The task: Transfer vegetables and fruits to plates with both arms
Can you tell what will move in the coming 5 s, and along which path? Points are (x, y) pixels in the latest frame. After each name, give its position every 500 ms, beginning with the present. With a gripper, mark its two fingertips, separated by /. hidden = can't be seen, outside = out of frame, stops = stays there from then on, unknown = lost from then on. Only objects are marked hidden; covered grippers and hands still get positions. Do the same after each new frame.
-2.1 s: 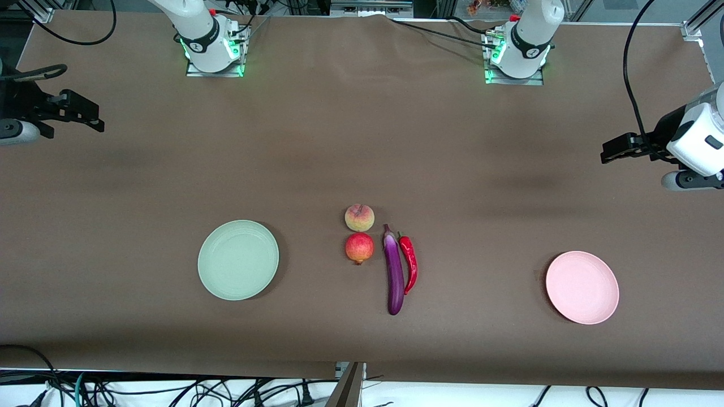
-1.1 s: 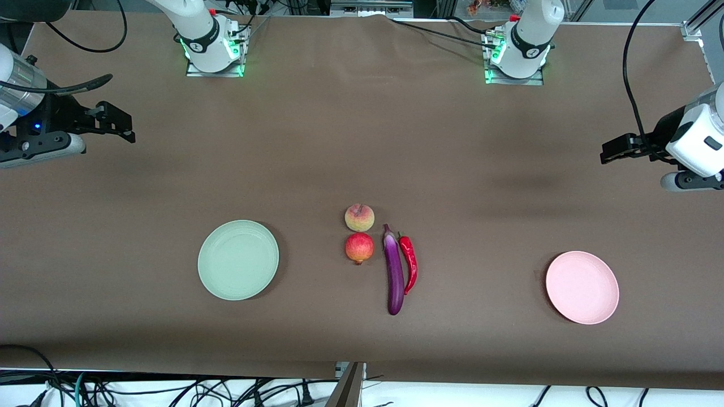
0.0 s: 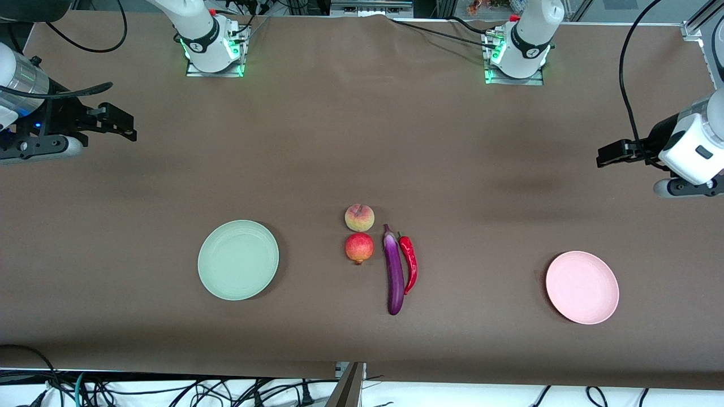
red chili pepper: (409, 262) (409, 262) (409, 262) (409, 262) (409, 262) (409, 262) (410, 263) (419, 265) (434, 269) (497, 280) (575, 282)
robot's left gripper: (599, 163)/(643, 159) (584, 170)/(627, 168) (534, 209)/(571, 209) (482, 243)/(516, 241) (434, 266)/(464, 260) (409, 268)/(436, 260) (406, 268)/(433, 260) (408, 267)/(428, 261) (422, 272)/(429, 270) (495, 287)/(503, 286) (572, 289)/(581, 291)
robot's right gripper: (89, 142)/(133, 137) (89, 142)/(133, 137) (89, 142)/(134, 137) (89, 142)/(134, 137) (88, 142)/(132, 138) (109, 156)/(151, 152) (172, 183)/(210, 175) (241, 203)/(276, 198) (318, 206)/(350, 204) (339, 217)/(369, 215) (341, 218)/(371, 215)

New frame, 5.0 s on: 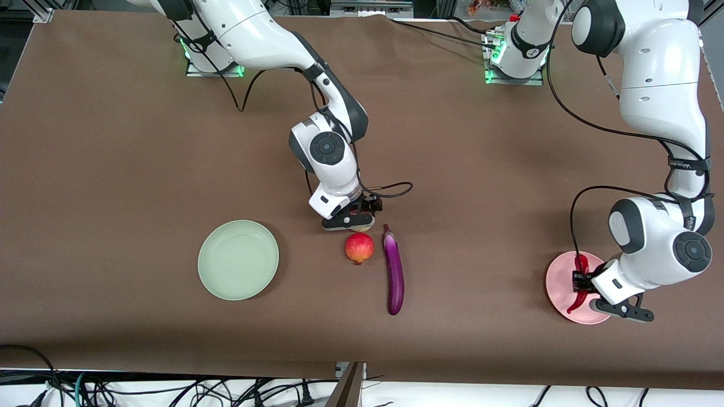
yellow-pink peach: (360, 217) (358, 217) (343, 217) (284, 220) (238, 228) (222, 237) (220, 246) (224, 245) (231, 241) (237, 237) (242, 234)
purple eggplant: (394, 270) (394, 270) (394, 270) (394, 270) (394, 270) (415, 275) (449, 282) (519, 286) (579, 287) stops
red chili pepper: (581, 283) (583, 283) (583, 287) (583, 287) (583, 287) (583, 287) (583, 287) (584, 287) (588, 288) (593, 288) (598, 289)
robot's left gripper: (573, 289)/(582, 291) (575, 290)/(586, 293) (555, 298)/(586, 307) (471, 289)/(501, 294) (405, 271)/(435, 273) (382, 262)/(408, 263) (416, 275)/(429, 274) (534, 288)/(547, 289) (567, 280)/(579, 281) (570, 278)/(589, 280) (568, 266)/(599, 271)
robot's right gripper: (341, 218)/(371, 215) (342, 217)/(370, 215) (326, 220)/(352, 219) (262, 220)/(290, 215) (212, 234)/(239, 223) (214, 246)/(246, 231) (240, 239)/(271, 226) (307, 236)/(339, 231) (343, 242)/(372, 240) (348, 245)/(376, 243) (336, 245)/(361, 244)

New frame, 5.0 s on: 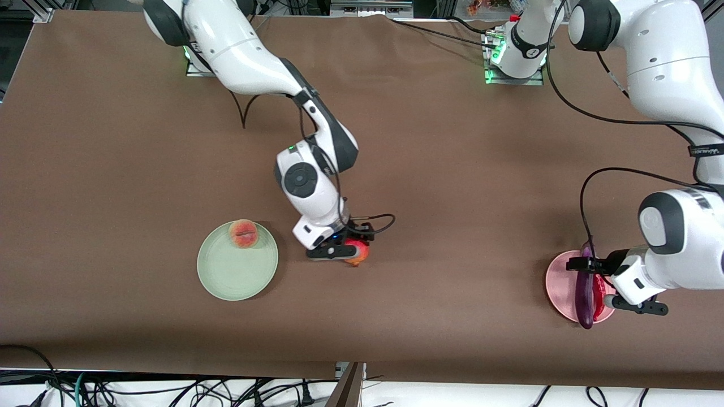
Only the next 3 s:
yellow-pink peach: (243, 234) (231, 235) (228, 235) (231, 235) stops
red pomegranate: (355, 250) (279, 262) (249, 264) (251, 264) (257, 268) stops
robot's left gripper: (567, 267)/(598, 272) (591, 255)/(626, 259) (665, 205)/(714, 210) (619, 164)/(664, 165) (609, 159)/(654, 160) stops
robot's right gripper: (339, 245)/(364, 244) (250, 260)/(277, 249) (232, 269)/(261, 253) (213, 269)/(243, 255) (173, 223)/(208, 211) (111, 154)/(151, 149) (127, 137)/(169, 133)

